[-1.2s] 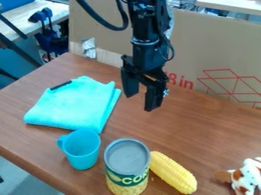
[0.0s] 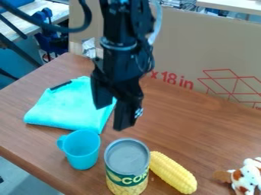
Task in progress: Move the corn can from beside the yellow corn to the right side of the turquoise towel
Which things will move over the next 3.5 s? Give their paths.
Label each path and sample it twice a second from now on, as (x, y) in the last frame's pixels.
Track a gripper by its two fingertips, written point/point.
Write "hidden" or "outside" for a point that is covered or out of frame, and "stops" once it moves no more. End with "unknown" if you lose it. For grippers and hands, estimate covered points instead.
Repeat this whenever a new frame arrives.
green and yellow corn can: (127, 167) (127, 167) (128, 166) (128, 157) (118, 125) (120, 122) (122, 120) (124, 117)
black robot gripper: (104, 106)/(123, 128) (108, 120)/(126, 143) (116, 128)/(132, 151) (125, 123)/(139, 145) (115, 97)/(128, 116) (114, 92)/(128, 110) (112, 86)/(128, 104) (111, 81)/(128, 98)

